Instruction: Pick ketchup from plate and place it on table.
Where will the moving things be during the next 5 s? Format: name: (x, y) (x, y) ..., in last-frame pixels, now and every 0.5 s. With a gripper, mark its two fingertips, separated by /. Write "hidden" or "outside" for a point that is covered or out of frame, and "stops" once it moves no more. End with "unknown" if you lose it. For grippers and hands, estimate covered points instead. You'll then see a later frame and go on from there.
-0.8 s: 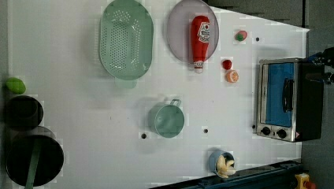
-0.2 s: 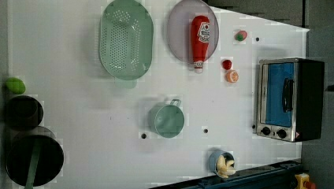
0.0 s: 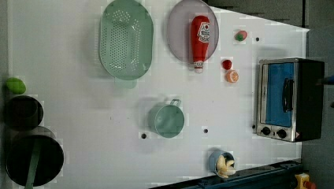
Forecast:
red ketchup bottle: (200, 41) (200, 41) (200, 41) (199, 40) (198, 38) (198, 36) (202, 34) (230, 30) (283, 31) (298, 62) (265, 89)
black robot gripper: (318, 82)/(331, 105) (253, 69)/(271, 85) (218, 69)/(236, 77) (208, 60)/(222, 66) (198, 51)/(208, 55) (188, 43)/(195, 44) (192, 39)/(200, 41) (217, 37)/(226, 39) (268, 35)/(278, 38) (283, 63)/(293, 65) (252, 91)/(261, 92)

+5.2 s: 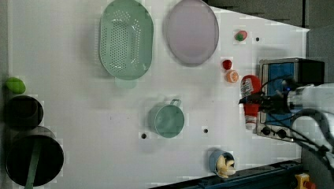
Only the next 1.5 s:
red ketchup bottle: (251, 100) (231, 98) (218, 96) (218, 96)
black robot gripper: (239, 102)/(248, 103) (223, 98)/(233, 103) (227, 90)/(240, 103) (250, 80)/(265, 96)

